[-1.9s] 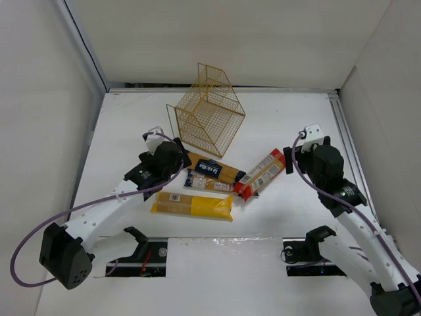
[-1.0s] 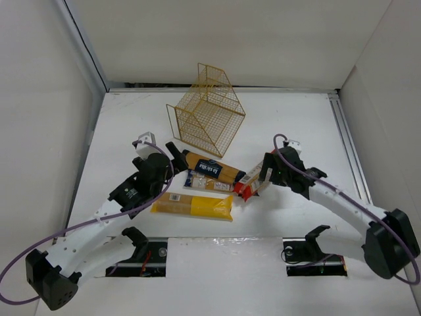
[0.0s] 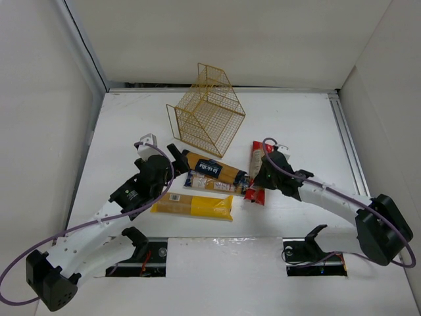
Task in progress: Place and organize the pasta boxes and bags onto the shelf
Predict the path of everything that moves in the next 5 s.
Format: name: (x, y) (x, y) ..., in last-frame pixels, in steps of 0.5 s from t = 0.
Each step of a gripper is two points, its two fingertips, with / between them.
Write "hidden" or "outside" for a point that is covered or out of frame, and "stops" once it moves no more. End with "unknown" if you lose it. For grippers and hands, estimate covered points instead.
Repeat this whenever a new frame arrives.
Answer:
red spaghetti bag: (259, 172) (274, 152) (255, 153) (242, 148) (225, 143) (219, 144) stops
robot's left gripper: (164, 166)/(186, 157) (165, 165)/(187, 157) (168, 163)/(190, 156) (171, 162)/(193, 155) (171, 161)/(193, 155) (173, 163)/(194, 157) (171, 176)/(192, 168) (169, 181)/(189, 172) stops
robot's right gripper: (256, 180)/(261, 181) (276, 158)/(282, 156) (260, 157)/(263, 152) (246, 152)/(249, 147) (231, 147)/(233, 143) (219, 147)/(224, 129) (218, 167)/(219, 144) (219, 177)/(221, 156) (219, 177)/(221, 160) (223, 173)/(227, 158) (223, 170)/(225, 164)

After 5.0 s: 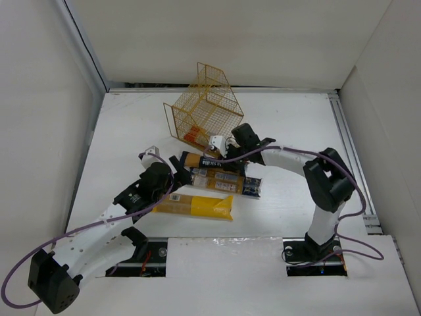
red spaghetti bag: (218, 145) (218, 145) (247, 124) stops
spaghetti bag with navy label: (213, 163) (225, 148) (258, 137) (286, 145) (292, 128) (282, 107) (281, 100) (280, 97) (266, 106) (250, 106) (248, 107)
gold wire shelf: (205, 111) (206, 110) (227, 97) stops
robot's left gripper: (169, 182)/(189, 173) (169, 182)/(189, 172) (170, 180)/(190, 171) (176, 163)/(198, 156) (193, 111)/(216, 107) (186, 109)/(209, 106) (185, 115)/(208, 112) (186, 115)/(208, 112) (185, 117)/(207, 115) (184, 121)/(206, 118) (183, 125)/(205, 123)
robot's right gripper: (224, 170)/(225, 164) (240, 155)/(243, 150) (268, 147)/(272, 142) (292, 158)/(297, 154) (301, 139)/(306, 136) (285, 111)/(288, 106) (290, 105)/(294, 101) (288, 102)/(291, 98) (274, 110)/(276, 106) (258, 110)/(259, 105) (254, 119)/(255, 100)

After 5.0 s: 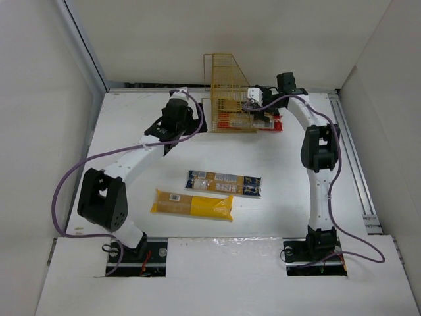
clear spaghetti bag with blue ends: (224, 183) (224, 183) (224, 183) (223, 182) (226, 172) (251, 135) (285, 104) (275, 94) (267, 90) (250, 90) (240, 89)
robot's left gripper: (183, 125)/(205, 123) (167, 147)/(189, 142) (170, 168)/(191, 161) (168, 170)/(189, 162) (167, 170)/(188, 162) (165, 167)/(187, 158) (166, 159)/(188, 151) (168, 146)/(190, 139) (162, 143)/(184, 134) (160, 144)/(181, 136) (161, 145)/(183, 138)
robot's right gripper: (254, 119)/(255, 100) (276, 115)/(289, 94) (240, 180)/(243, 158) (237, 197)/(239, 177) (232, 179)/(233, 175) (261, 145)/(265, 139) (300, 108)/(305, 103) (283, 98)/(286, 93) (271, 93)/(274, 88) (256, 92)/(257, 87) (244, 93)/(246, 86)

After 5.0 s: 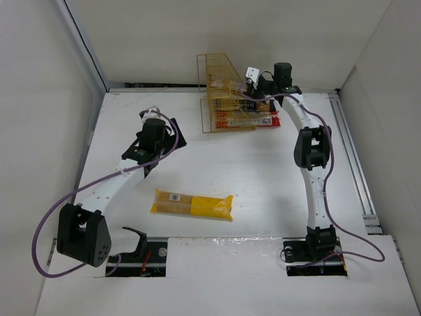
yellow spaghetti bag: (192, 205) (192, 205) (192, 205) (207, 191) (234, 166) (234, 165) (234, 165) (233, 164) (261, 142) (296, 113) (267, 103)
robot's left gripper: (161, 145)/(183, 138) (165, 162)/(185, 153) (183, 208)/(202, 200) (201, 192)/(218, 185) (227, 163)/(241, 160) (183, 153)/(204, 148) (156, 172)/(176, 161) (157, 173)/(178, 162) (157, 169)/(178, 158) (163, 158)/(185, 149) (170, 154)/(193, 146)
robot's right gripper: (243, 93)/(246, 84) (246, 90)/(253, 72) (278, 85)/(299, 69) (280, 115)/(302, 100) (279, 126)/(301, 110) (245, 160)/(256, 140) (238, 181)/(247, 163) (239, 173)/(241, 170) (270, 146)/(275, 140) (307, 122)/(313, 117) (279, 110)/(283, 104)

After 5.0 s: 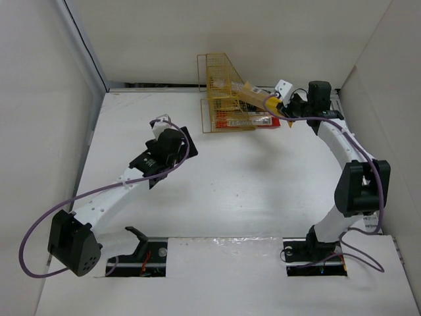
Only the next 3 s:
yellow spaghetti bag: (266, 103) (251, 105) (243, 103) (242, 106) stops
robot's left gripper: (170, 154)/(193, 146) (163, 148)/(186, 139) (166, 149)/(188, 141) (169, 149)/(191, 142) (169, 149)/(191, 142) (159, 146)/(181, 136) (159, 152)/(180, 142)
robot's right gripper: (279, 110)/(282, 104) (267, 108)/(269, 103) (257, 107)/(257, 101) (255, 111)/(254, 102) (248, 117)/(249, 96) (280, 113)/(299, 99) (300, 131)/(325, 123)

